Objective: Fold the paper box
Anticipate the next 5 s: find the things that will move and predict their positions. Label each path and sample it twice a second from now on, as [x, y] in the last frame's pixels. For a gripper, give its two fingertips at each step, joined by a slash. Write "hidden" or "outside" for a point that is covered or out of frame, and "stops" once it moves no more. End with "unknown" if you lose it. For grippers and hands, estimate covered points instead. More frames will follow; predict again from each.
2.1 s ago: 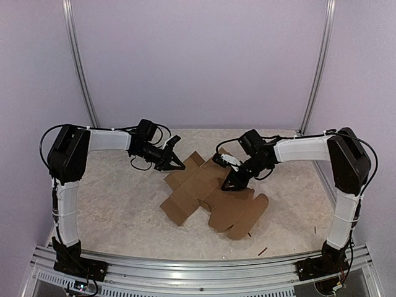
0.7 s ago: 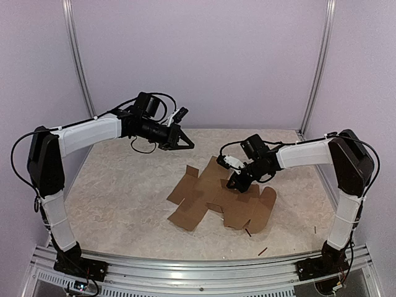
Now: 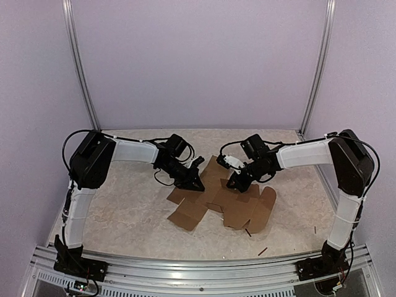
brown cardboard box blank: [219, 197] [218, 198] [216, 203] [214, 207] [213, 209] [213, 209] [213, 209] [213, 209] [211, 212] [208, 214] [201, 216]
robot's right gripper: [228, 186]/[228, 186] [226, 187]/[228, 184] [223, 193]/[225, 189] [222, 195]/[225, 191] [225, 191]/[226, 190] [239, 187]/[240, 187] [236, 195]/[236, 195] [231, 196]/[232, 195] [226, 201]/[227, 200] [224, 202]/[224, 201] [217, 209]/[217, 208]

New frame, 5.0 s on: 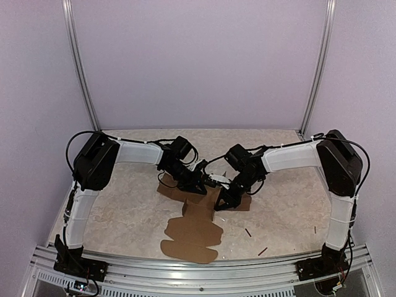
brown cardboard box blank: [200, 216] [194, 215] stops
robot's left gripper: [205, 194]/[206, 194] [204, 195]/[204, 195] [194, 209]/[195, 209] [192, 213]/[192, 213] [193, 214]/[194, 214] [194, 211]/[194, 211] [191, 196]/[191, 196] [189, 207]/[189, 207] stops
robot's right gripper: [216, 209]/[216, 208] [214, 211]/[214, 210] [214, 212]/[214, 210] [211, 214]/[212, 212] [201, 210]/[201, 208] [204, 213]/[205, 210] [214, 211]/[212, 199] [215, 222]/[210, 209] [216, 220]/[211, 209] [205, 211]/[203, 201] [201, 213]/[199, 203]

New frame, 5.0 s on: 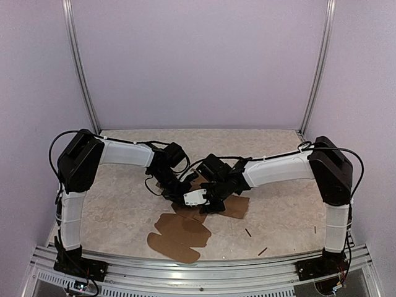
brown cardboard box blank: [195, 215] [194, 214] [194, 215] [196, 215] [198, 216] [200, 217] [200, 217] [200, 217] [203, 220] [208, 210] [206, 206]
robot's left gripper: [190, 207]/[190, 207] [181, 188]/[186, 187] [159, 179]/[169, 177] [162, 181]/[171, 179] [165, 180]/[171, 180] [163, 155]/[173, 153] [173, 155]/[183, 153] [171, 180]/[182, 179] [179, 187]/[179, 187] [186, 175]/[187, 175] [186, 175]/[187, 176]
robot's right gripper: [201, 213]/[199, 203] [200, 214]/[198, 203] [202, 215]/[200, 205] [204, 216]/[201, 206] [204, 216]/[202, 206] [213, 211]/[211, 197] [228, 175]/[233, 167] [232, 188]/[238, 184] [232, 183]/[237, 178] [230, 179]/[234, 175] [233, 180]/[233, 180]

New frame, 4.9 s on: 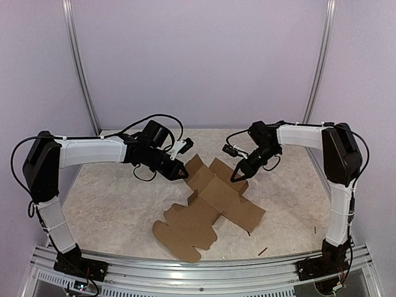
brown cardboard box blank: [206, 207] [203, 196] [200, 197] [198, 196] [195, 196] [194, 197] [195, 199] [196, 199] [201, 193] [209, 182] [214, 187]
robot's left gripper: [186, 175]/[187, 176] [177, 161]/[181, 162] [175, 105]/[180, 107] [192, 136]/[194, 139] [202, 148]/[203, 152] [205, 146]/[205, 152] [210, 151]/[211, 154] [214, 155]/[214, 156] [207, 151]/[209, 156] [171, 152]/[179, 157] [157, 163]/[167, 167]
robot's right gripper: [233, 180]/[233, 180] [232, 170]/[232, 170] [229, 169]/[229, 169] [226, 169]/[226, 169] [223, 164]/[223, 164] [223, 164]/[223, 164] [223, 165]/[223, 165] [224, 166]/[224, 166] [227, 165]/[227, 165] [227, 144]/[228, 144] [223, 154]/[223, 153]

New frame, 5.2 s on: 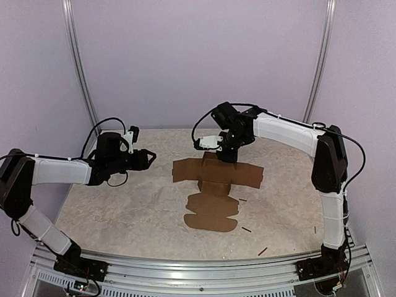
brown cardboard box blank: [215, 189] [219, 199] [220, 200] [220, 199] [221, 201] stops
robot's left gripper: [144, 156]/[155, 156] [158, 170]/[167, 170] [162, 170]/[170, 172] [157, 165]/[165, 166] [179, 177]/[185, 181] [187, 188]/[192, 193] [192, 192]/[194, 200] [200, 187]/[203, 196] [202, 183]/[207, 192] [204, 181]/[209, 189] [204, 181]/[210, 188]
robot's right gripper: [220, 158]/[220, 158] [219, 181]/[219, 181] [221, 167]/[221, 167] [220, 167]/[220, 166] [218, 172]/[218, 171] [220, 173]/[220, 172] [220, 173]/[220, 173] [220, 174]/[220, 173] [222, 175]/[222, 174] [224, 180]/[225, 176] [225, 185]/[226, 177]

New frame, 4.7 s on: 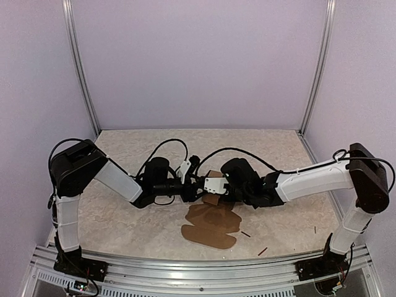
brown cardboard box blank: [222, 204] [223, 202] [223, 197] [224, 195] [226, 193] [228, 191] [232, 190] [241, 189] stops
robot's left gripper: [205, 181]/[210, 189] [204, 178]/[210, 186] [207, 175]/[214, 182] [208, 177]/[215, 185] [211, 169]/[216, 178] [216, 172]/[220, 181] [221, 174]/[224, 180] stops
robot's right gripper: [223, 183]/[224, 177] [226, 182]/[228, 174] [225, 182]/[228, 174] [225, 183]/[228, 174] [228, 178]/[231, 169] [228, 178]/[230, 170] [228, 177]/[231, 169] [232, 171]/[235, 163] [238, 162]/[242, 152] [276, 155]/[283, 151] [279, 167]/[287, 167]

